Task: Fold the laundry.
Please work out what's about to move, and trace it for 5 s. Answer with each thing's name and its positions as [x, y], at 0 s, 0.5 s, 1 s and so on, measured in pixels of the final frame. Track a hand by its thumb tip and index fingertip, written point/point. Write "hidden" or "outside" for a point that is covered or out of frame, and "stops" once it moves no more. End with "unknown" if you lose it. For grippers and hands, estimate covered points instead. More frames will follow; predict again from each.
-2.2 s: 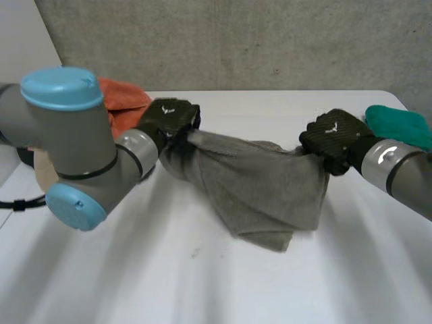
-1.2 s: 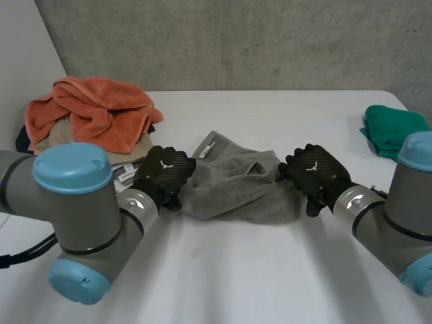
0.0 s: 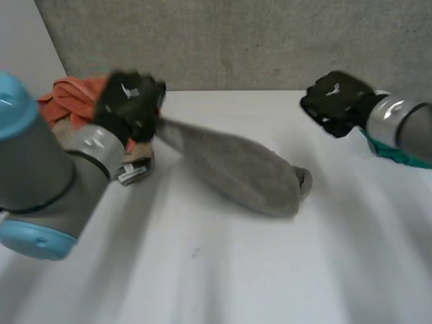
gray towel: [240, 170] [225, 179] [242, 126] [254, 62] [262, 35] [253, 153] [251, 177] [247, 153] [235, 99] [234, 122] [243, 164]
left robot hand: [151, 130]/[159, 118] [146, 152]/[154, 136] [126, 134]/[134, 119] [126, 66]/[134, 53] [131, 35]/[138, 23] [152, 150]/[159, 138] [155, 172]/[163, 159] [135, 106]/[146, 90] [121, 29]/[132, 22] [144, 99]/[154, 88] [157, 171]/[167, 153]
right robot hand: [331, 132]/[312, 117] [318, 163]/[282, 130] [323, 106]/[307, 90] [340, 67]/[327, 48] [352, 57]/[340, 33] [344, 159]/[320, 129] [327, 178]/[305, 157] [369, 120]/[354, 105] [373, 35]/[361, 29] [332, 104]/[319, 92] [317, 171]/[296, 149]

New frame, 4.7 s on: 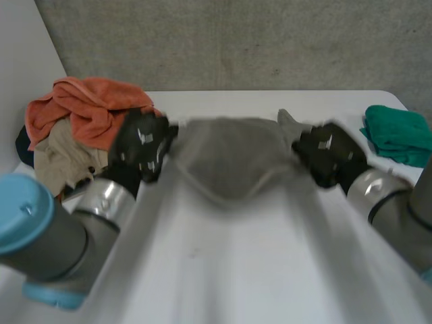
gray towel: [238, 155] [247, 170] [248, 174] [250, 150] [262, 107] [262, 87] [261, 148] [261, 203] [257, 184] [252, 166] [251, 157]
left robot hand: [161, 165]/[171, 147] [154, 175]/[164, 157] [148, 174]/[158, 156] [102, 125]/[111, 108] [92, 48]/[100, 33] [122, 60]/[130, 46] [117, 180]/[130, 166] [107, 257]/[122, 243] [120, 223]/[132, 210] [134, 190]/[142, 177] [141, 171]/[148, 158]
right robot hand: [313, 173]/[298, 154] [320, 170]/[294, 146] [316, 156]/[294, 138] [380, 123]/[365, 104] [426, 55]/[413, 35] [390, 69]/[380, 51] [389, 172]/[372, 154] [404, 234]/[381, 216] [384, 213]/[365, 195] [365, 192]/[350, 174] [354, 179]/[342, 163]

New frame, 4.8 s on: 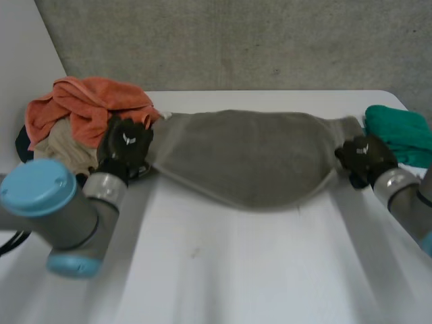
gray towel: [250, 155] [254, 161] [258, 166] [263, 172] [271, 183] [278, 193] [277, 185] [275, 184] [267, 163] [263, 167] [264, 167]
left robot hand: [142, 169]/[149, 157] [139, 173]/[147, 159] [137, 176]/[146, 161] [136, 177]/[145, 162] [139, 168]/[149, 155] [143, 160]/[152, 147] [149, 160]/[157, 148] [149, 166]/[158, 153] [142, 130]/[150, 118] [154, 138]/[169, 90] [155, 156]/[172, 99]
right robot hand: [353, 179]/[341, 162] [356, 179]/[343, 164] [360, 180]/[345, 167] [366, 179]/[351, 166] [386, 171]/[371, 154] [405, 163]/[391, 142] [386, 209]/[370, 174] [387, 214]/[380, 193] [384, 142]/[377, 125] [363, 152]/[357, 108] [387, 187]/[377, 163]

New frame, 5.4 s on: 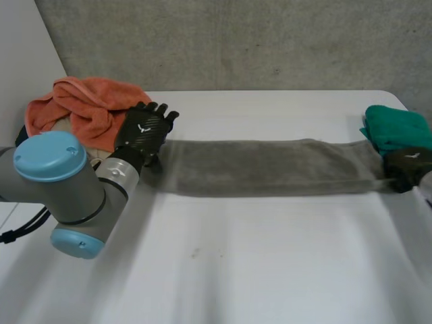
gray towel: [266, 167] [307, 182] [290, 183] [273, 184] [274, 184] [276, 185] [277, 186] [273, 189] [269, 192] [265, 196] [260, 191]
left robot hand: [158, 169]/[176, 114] [149, 168]/[169, 105] [198, 173]/[225, 114] [247, 178]/[281, 122] [231, 178]/[260, 119] [215, 178]/[239, 115] [198, 178]/[218, 111] [220, 177]/[250, 110] [242, 175]/[282, 108] [264, 173]/[314, 107] [262, 180]/[312, 115]
right robot hand: [396, 186]/[387, 175] [366, 132]/[351, 111] [350, 180]/[328, 143] [333, 227]/[305, 176] [308, 209]/[285, 170] [283, 191]/[265, 165] [258, 172]/[245, 160] [270, 195]/[251, 168] [283, 218]/[257, 175] [296, 241]/[263, 183] [290, 221]/[267, 183]

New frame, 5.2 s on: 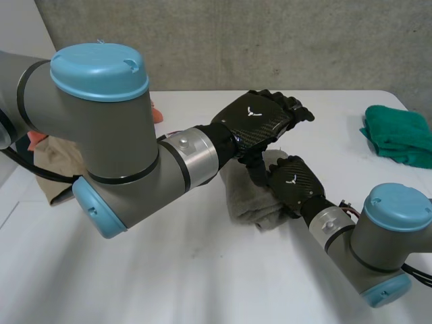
gray towel: [258, 189] [304, 117] [349, 121] [394, 125] [403, 126] stops
orange towel: [93, 112] [93, 112] [93, 112] [93, 112] [95, 113] [98, 115] [147, 146] [208, 185] [244, 209] [245, 209] [254, 187]
left robot hand: [261, 183]/[312, 119] [254, 156]/[304, 86] [261, 160]/[312, 86] [267, 163]/[320, 87] [214, 151]/[253, 92] [116, 135]/[128, 114] [129, 144]/[137, 114] [170, 158]/[181, 109] [184, 183]/[194, 133] [160, 214]/[167, 191] [147, 158]/[151, 145]
right robot hand: [288, 213]/[269, 184] [326, 120]/[314, 96] outside outside outside [352, 208]/[320, 154] [352, 202]/[322, 146] [353, 194]/[326, 136] [340, 203]/[317, 147] [313, 224]/[297, 184] [344, 156]/[329, 131]

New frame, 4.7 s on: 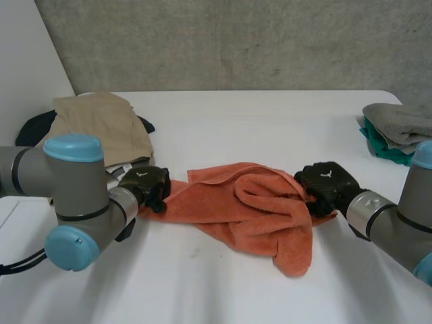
orange towel: [246, 209] [260, 172] [265, 20] [256, 107] [252, 160] [256, 147] [276, 110] [295, 74] [303, 89] [308, 117] [311, 122]
left robot hand: [160, 209]/[166, 196] [138, 124]/[141, 111] outside outside [149, 183]/[158, 167] [141, 169]/[148, 153] outside outside outside [193, 178]/[196, 150] [153, 191]/[155, 138]
right robot hand: [312, 208]/[299, 185] [366, 122]/[350, 96] outside outside [339, 189]/[332, 163] [354, 176]/[348, 162] outside outside outside outside [370, 3]/[358, 0]

